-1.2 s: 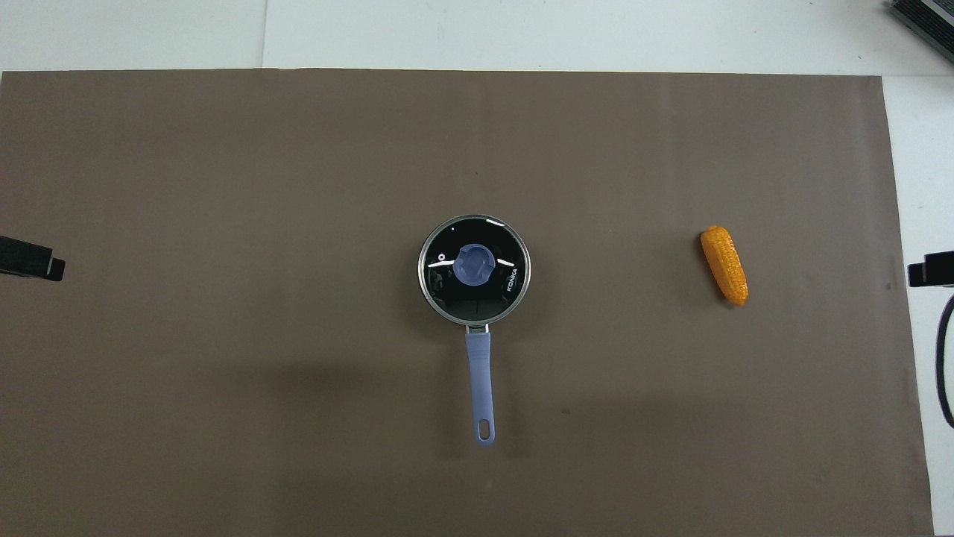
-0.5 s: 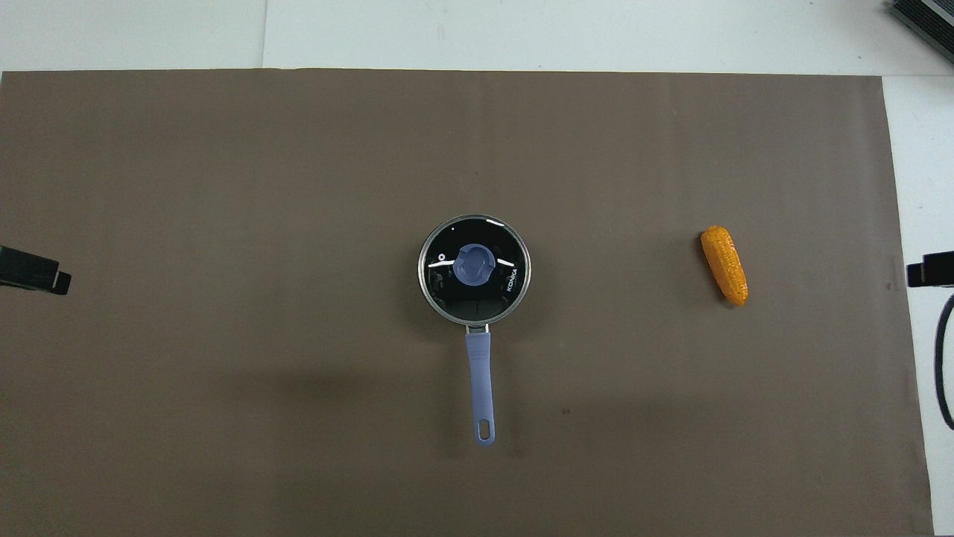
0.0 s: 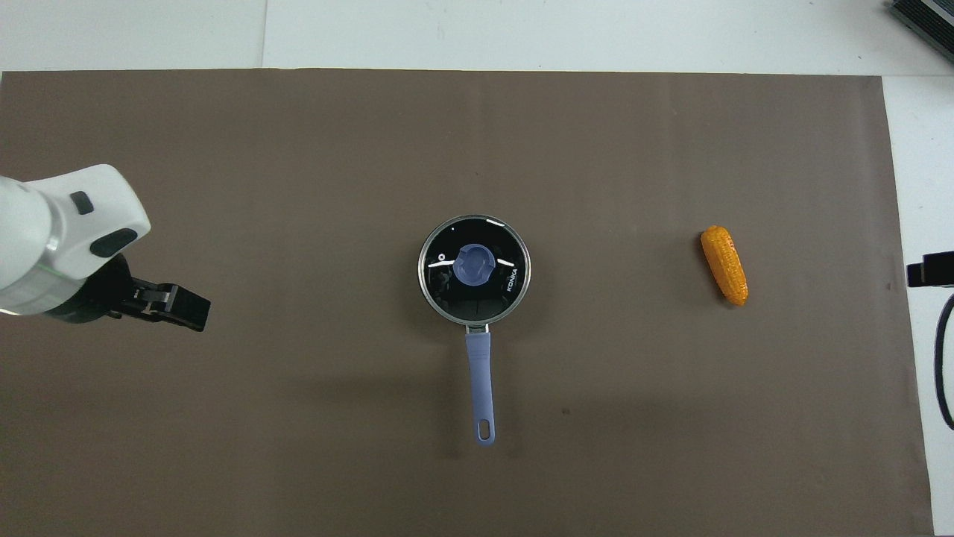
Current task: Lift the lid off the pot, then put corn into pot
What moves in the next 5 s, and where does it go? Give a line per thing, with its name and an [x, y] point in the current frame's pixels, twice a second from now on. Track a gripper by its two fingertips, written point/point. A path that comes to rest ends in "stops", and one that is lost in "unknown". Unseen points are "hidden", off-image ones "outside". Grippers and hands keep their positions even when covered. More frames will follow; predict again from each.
glass lid with blue knob: [474, 268] [474, 268] [474, 268] [474, 268] [474, 268] [479, 266] [451, 256] [388, 243] [309, 236] [213, 245] [158, 254]
yellow corn cob: [724, 265] [724, 265] [724, 265] [724, 265] [724, 265] [724, 265] [722, 265] [723, 258] [723, 249] [718, 246] hidden
robot's left gripper: [191, 320]/[115, 309] [312, 304]/[239, 300] [430, 281]/[365, 284] [492, 262]/[434, 267] [508, 264]/[451, 270] [492, 262]/[459, 268] [468, 249]/[440, 256] [370, 228]/[343, 239] [260, 232]/[234, 240] [171, 249]/[145, 252] [153, 259]/[117, 255]
robot's right gripper: outside/[916, 275] outside/[917, 277] [890, 261]/[817, 262] [801, 221]/[742, 234] [757, 218]/[709, 239] [741, 242]/[697, 265] [733, 250]/[704, 265] [726, 244]/[708, 252] [726, 233]/[703, 239] [624, 232]/[600, 234] [514, 254]/[491, 255]

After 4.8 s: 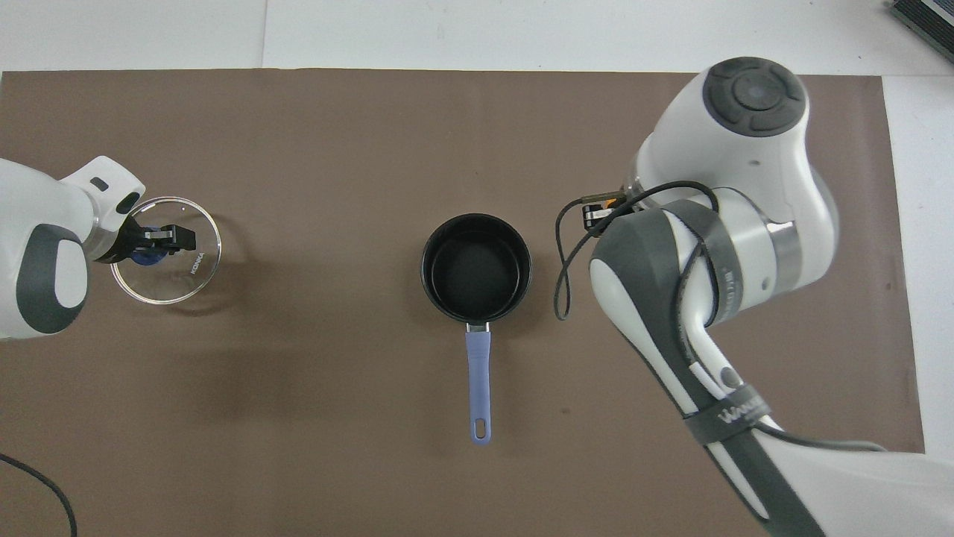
glass lid with blue knob: [165, 251] [149, 260] stops
robot's left gripper: [151, 257]/[126, 256] [161, 253]/[108, 247] [180, 220]/[123, 222] [136, 211]/[66, 215] [107, 224]/[29, 225] [102, 235]/[22, 231] [102, 235]/[19, 229] [92, 235]/[9, 230] [90, 235]/[6, 230] [91, 235]/[8, 230] [99, 242]/[15, 236]
robot's right gripper: [546, 242]/[522, 242] [493, 263]/[471, 265] [487, 262]/[466, 264] [488, 264]/[467, 266] [505, 257]/[453, 261] [591, 230]/[524, 227] [752, 205]/[675, 196] [885, 230]/[794, 210] outside/[914, 248] outside/[872, 284] outside/[877, 283]

